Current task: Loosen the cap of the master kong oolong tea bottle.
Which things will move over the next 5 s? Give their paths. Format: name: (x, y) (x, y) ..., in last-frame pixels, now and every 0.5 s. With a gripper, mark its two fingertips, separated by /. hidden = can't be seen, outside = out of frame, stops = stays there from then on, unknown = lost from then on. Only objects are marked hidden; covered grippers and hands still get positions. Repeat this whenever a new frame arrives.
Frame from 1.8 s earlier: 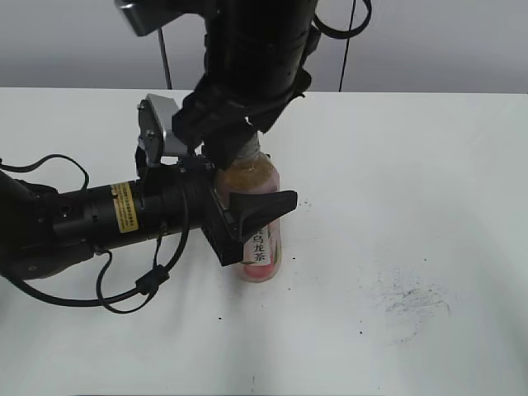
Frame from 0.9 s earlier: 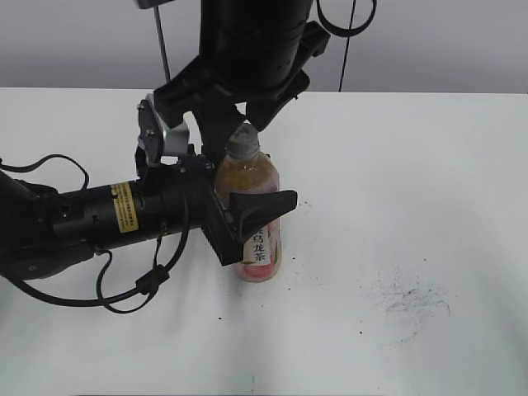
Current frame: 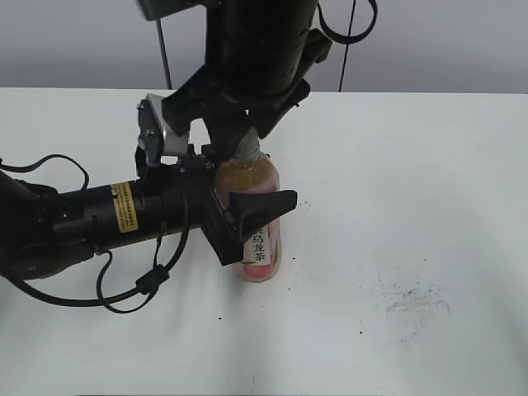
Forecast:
robot's right gripper: (226, 151)/(256, 132) (237, 154)/(244, 132) (250, 154)/(227, 137) (253, 144)/(223, 144) (253, 142)/(224, 144) (256, 145)/(220, 141) (262, 159)/(212, 129) (254, 158)/(252, 111) (217, 166)/(248, 129) (218, 153)/(259, 134) (228, 147)/(254, 137)

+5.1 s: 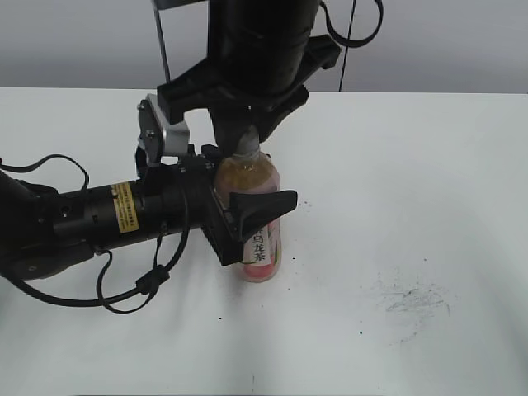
grey bottle cap: (244, 141) (244, 142) (244, 143) (243, 141) (244, 138) (247, 125) (281, 131) (363, 169) (385, 202) (375, 231) (368, 251)
robot's right gripper: (228, 147)/(253, 137) (240, 155)/(240, 131) (251, 152)/(225, 138) (252, 143)/(223, 146) (252, 138)/(225, 146) (258, 129)/(231, 137) (273, 105)/(245, 110) (385, 132)/(367, 117) (385, 242)/(377, 226) (371, 261)/(371, 236) (364, 237)/(374, 205)

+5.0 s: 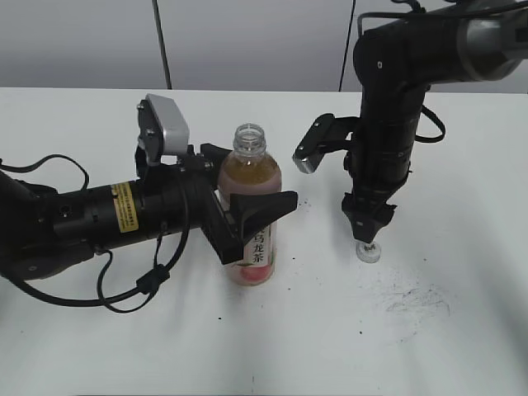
robot's left gripper: (275, 170)/(293, 197) (269, 160)/(290, 187) (265, 140)/(288, 167) (262, 122)/(286, 148) (258, 93)/(284, 121) (239, 21)/(271, 51) outside/(222, 20) (118, 98)/(156, 126) outside/(36, 242) outside outside
robot's right gripper: (364, 239)/(374, 207) (363, 230)/(375, 200) (363, 230)/(375, 200) (363, 230)/(375, 200) (363, 230)/(375, 200) (369, 235)/(381, 205) (377, 241)/(395, 213) (381, 224)/(408, 198) (404, 170)/(442, 144) (487, 253)/outside outside

